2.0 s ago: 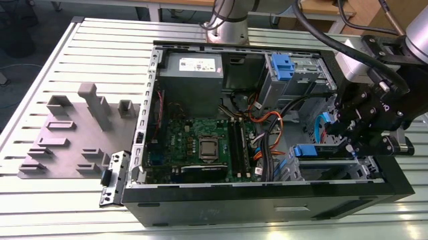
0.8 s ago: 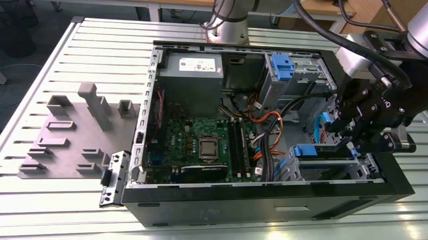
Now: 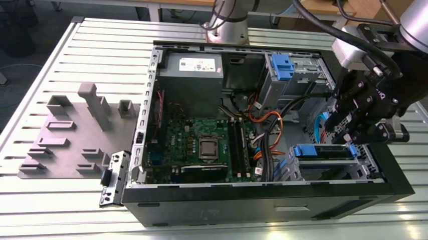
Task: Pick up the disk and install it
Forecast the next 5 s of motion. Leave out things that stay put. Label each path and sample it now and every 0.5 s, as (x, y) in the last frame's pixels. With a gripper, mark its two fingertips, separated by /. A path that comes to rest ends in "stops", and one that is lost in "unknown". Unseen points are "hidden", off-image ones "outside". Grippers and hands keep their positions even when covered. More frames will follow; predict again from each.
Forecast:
black robot gripper: (326, 123)/(333, 141) (325, 120)/(332, 139) (325, 118)/(331, 137) (324, 118)/(330, 137) (323, 119)/(329, 137) (322, 120)/(328, 138) (322, 121)/(328, 139) (322, 121)/(328, 139) (322, 122)/(327, 138) (323, 125)/(326, 136) (324, 127)/(326, 133)

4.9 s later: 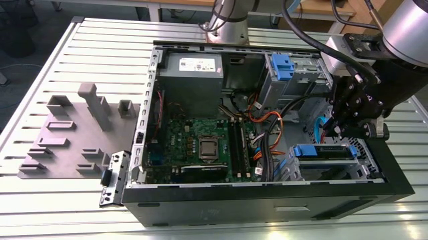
black robot gripper: (324, 127)/(326, 133) (324, 127)/(326, 133) (324, 127)/(326, 133) (324, 127)/(326, 133) (324, 127)/(326, 133) (324, 128)/(326, 133) (324, 129)/(326, 135) (324, 131)/(326, 137) (325, 134)/(327, 139) stops

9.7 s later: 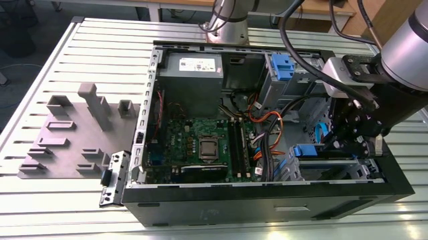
black robot gripper: (322, 140)/(324, 145) (322, 140)/(324, 146) (322, 140)/(324, 146) (322, 141)/(324, 146) (321, 140)/(324, 147) (321, 138)/(325, 149) (322, 137)/(327, 148) (324, 135)/(328, 147) (326, 134)/(330, 146) (329, 133)/(333, 145) (332, 133)/(336, 145)

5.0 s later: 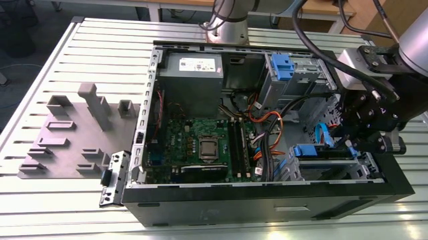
black robot gripper: (332, 133)/(336, 145) (333, 133)/(338, 146) (334, 133)/(339, 146) (334, 132)/(339, 144) (334, 131)/(338, 143) (334, 129)/(338, 141) (334, 128)/(338, 140) (334, 126)/(338, 138) (336, 125)/(340, 137) (339, 125)/(343, 137) (341, 126)/(345, 138)

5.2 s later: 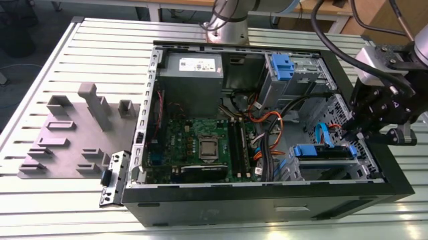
black robot gripper: (342, 127)/(346, 139) (342, 127)/(346, 139) (341, 127)/(345, 139) (340, 127)/(344, 139) (341, 129)/(344, 138) (341, 131)/(343, 136) (340, 131)/(342, 136) (339, 131)/(341, 136) (336, 131)/(338, 136) (335, 132)/(337, 137) (336, 135)/(338, 140)

